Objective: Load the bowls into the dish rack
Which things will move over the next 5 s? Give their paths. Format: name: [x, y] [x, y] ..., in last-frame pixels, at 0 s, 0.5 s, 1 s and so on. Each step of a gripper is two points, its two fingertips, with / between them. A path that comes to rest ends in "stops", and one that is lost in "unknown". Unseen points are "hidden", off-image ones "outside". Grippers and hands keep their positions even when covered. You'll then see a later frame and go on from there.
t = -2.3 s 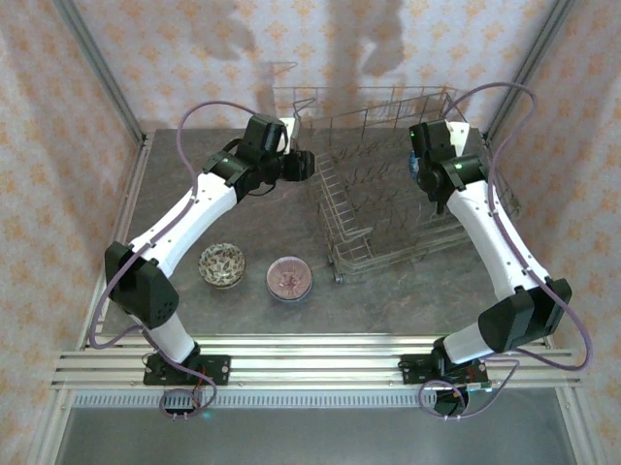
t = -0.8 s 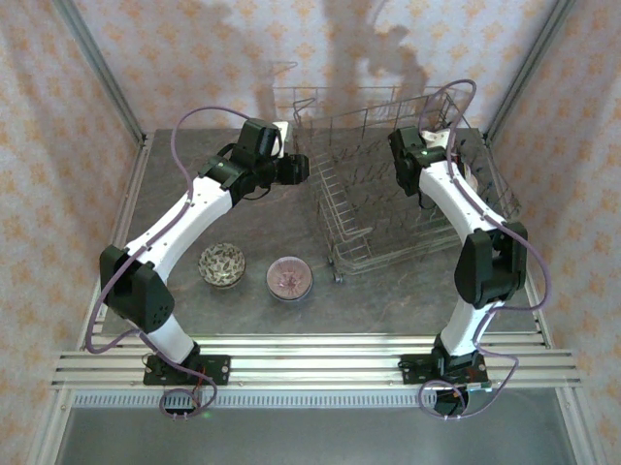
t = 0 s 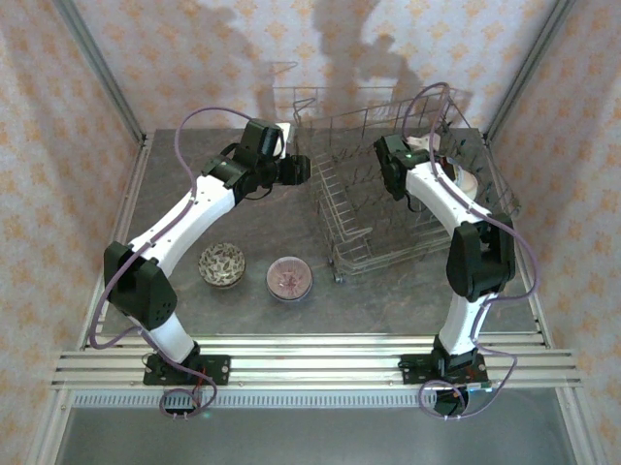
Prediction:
blue and white patterned bowl: [446, 178] [445, 181] [444, 185] [441, 188] [439, 192] [437, 197] [434, 198] [428, 200] [420, 201] stops
wire dish rack: [403, 184] [403, 184] [403, 184] [403, 184] [403, 184] [403, 184] [399, 184] [393, 184] [387, 184] stops
robot's left gripper: [288, 167]/[306, 167] [285, 169]/[303, 168] [286, 168]/[303, 168] [286, 168]/[303, 168] [286, 169]/[303, 168] [284, 168]/[301, 168] [277, 181]/[294, 180] [243, 199]/[262, 197] [244, 239]/[261, 238] [253, 248]/[269, 249] [261, 255]/[275, 257]
robot's right gripper: [454, 173]/[454, 173] [454, 173]/[454, 173] [450, 177]/[450, 177] [444, 180]/[444, 180] [440, 185]/[444, 182] [433, 192]/[441, 186] [432, 193]/[447, 186] [419, 198]/[447, 192] [414, 199]/[444, 192] [406, 201]/[435, 192] [401, 200]/[429, 189]

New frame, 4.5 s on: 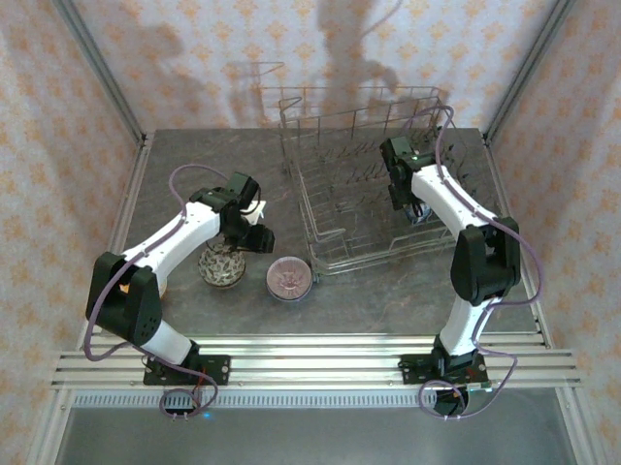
pink bowl: [289, 278] [289, 278] [289, 278] [289, 277] [288, 273] [283, 264] [282, 264] [284, 262] [283, 261] [282, 256] [279, 246]
blue and yellow floral bowl: [289, 281] [289, 281] [289, 281] [289, 280] [288, 276] [284, 267] [283, 266] stops
robot's left gripper: [253, 249]/[269, 250] [260, 254]/[275, 256] [268, 264]/[282, 268] [271, 265]/[278, 267] [270, 266]/[273, 267] [262, 260]/[262, 260] [260, 260]/[265, 260] [263, 259]/[263, 259] [263, 257]/[263, 257] [262, 255]/[262, 255] [259, 249]/[259, 248]
robot's right gripper: [408, 200]/[437, 192] [402, 201]/[430, 189] [400, 195]/[429, 185] [401, 201]/[429, 190] [401, 203]/[429, 193] [401, 203]/[429, 193] [400, 203]/[428, 193] [400, 203]/[428, 193] [397, 199]/[425, 190] stops

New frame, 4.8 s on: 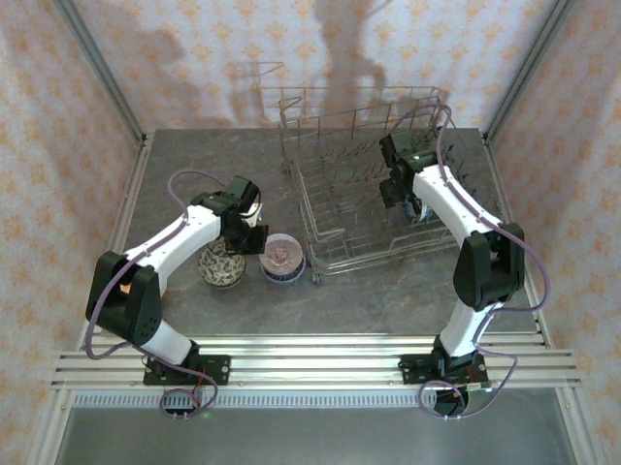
pink bowl: [280, 254] [278, 233] [275, 212] [273, 192] [278, 180] [282, 168] [288, 159] [294, 158] [299, 155] [321, 149] [376, 148]
robot's left gripper: [260, 251]/[261, 251] [257, 244]/[257, 244] [248, 226]/[248, 226] [250, 193]/[250, 193] [255, 174]/[256, 174] [260, 167]/[261, 167] [264, 159]/[264, 159] [271, 155]/[271, 155] [270, 155]/[277, 154] [256, 149]/[273, 146] [264, 185]/[275, 183]
robot's right gripper: [396, 198]/[423, 188] [391, 188]/[419, 179] [377, 171]/[405, 165] [346, 156]/[371, 153] [315, 164]/[336, 159] [302, 159]/[318, 156] [306, 157]/[313, 156] [313, 155]/[314, 155] [317, 153]/[317, 153] [345, 146]/[345, 146] [406, 144]/[406, 144]

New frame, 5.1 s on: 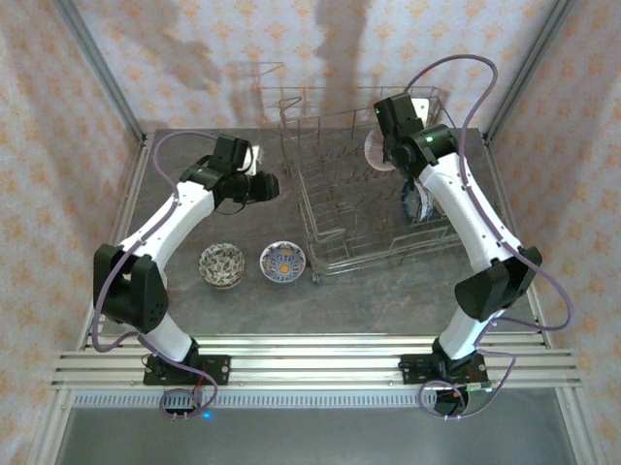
pink bowl: [387, 148] hidden hidden hidden hidden hidden [430, 186] [429, 189] [426, 192] stops
robot's left gripper: [266, 192]/[277, 190] [286, 215]/[296, 215] [297, 222]/[308, 222] [300, 225]/[312, 224] [285, 201]/[297, 200] [272, 187]/[286, 186] [268, 192]/[281, 190] [263, 191]/[277, 189] stops
robot's right gripper: [411, 146]/[411, 146] [425, 154]/[426, 154] [441, 163]/[441, 163] [448, 169]/[448, 169] [456, 174]/[456, 174] [456, 176]/[456, 176] [437, 181]/[437, 181] [438, 178]/[438, 178] [432, 179]/[432, 179] [432, 180]/[432, 180] [427, 182]/[427, 182]

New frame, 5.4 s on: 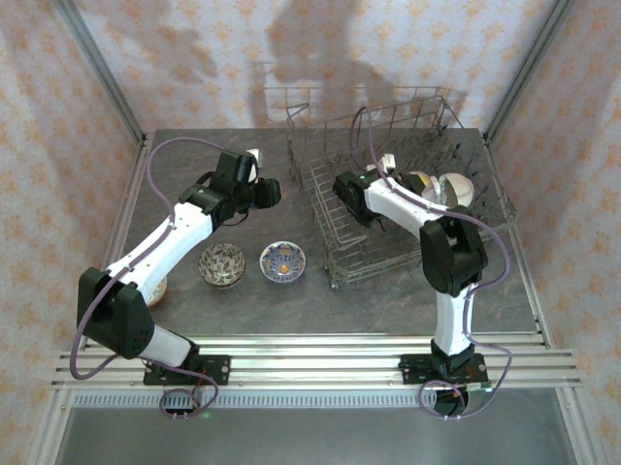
pink bowl: [422, 194] [421, 195] [420, 197] [419, 199] [418, 201] [413, 207] [413, 208] [413, 208] [413, 208] hidden hidden
robot's left gripper: [262, 192]/[276, 190] [263, 191]/[276, 189] [264, 189]/[278, 187] [265, 191]/[278, 188] [265, 191]/[278, 188] [265, 191]/[278, 188] [265, 191]/[278, 189] [266, 192]/[280, 190] [260, 203]/[275, 200] [264, 236]/[281, 234] [252, 263]/[270, 258]
robot's right gripper: [425, 182]/[426, 182] [420, 185]/[422, 184] [417, 189]/[419, 187] [412, 190]/[414, 188] [407, 198]/[412, 193] [406, 203]/[410, 199] [405, 202]/[409, 198] [406, 204]/[415, 197] [412, 197]/[425, 191] [415, 200]/[433, 197] [415, 220]/[435, 219]

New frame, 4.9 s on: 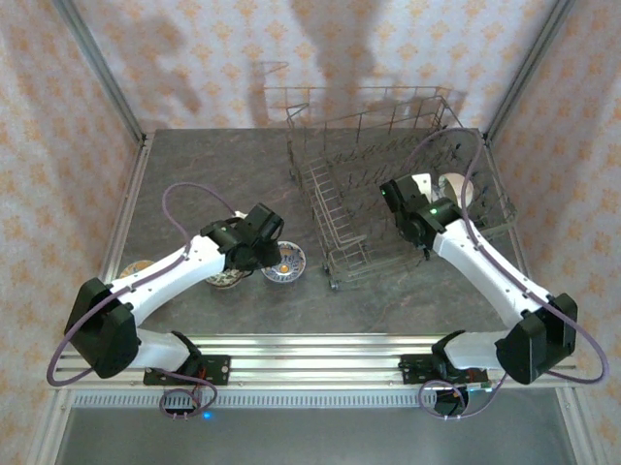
blue and yellow floral bowl: [282, 263] [282, 263] [282, 263] [291, 260] [285, 250] [282, 232] [290, 178] [316, 158] [331, 153] stops
robot's left gripper: [254, 259]/[272, 255] [252, 271]/[271, 267] [258, 269]/[272, 266] [269, 262]/[271, 262] [267, 261]/[268, 261] [258, 235]/[259, 235] [266, 175]/[267, 175] [295, 153]/[296, 153] [311, 148]/[312, 148] stops
robot's right gripper: [415, 217]/[434, 215] [414, 223]/[433, 221] [414, 224]/[434, 222] [414, 224]/[434, 222] [413, 223]/[433, 222] [403, 212]/[423, 211] [382, 161]/[399, 160] [354, 145]/[368, 142] [347, 158]/[357, 156] [354, 159]/[361, 158] [359, 158]/[360, 158]

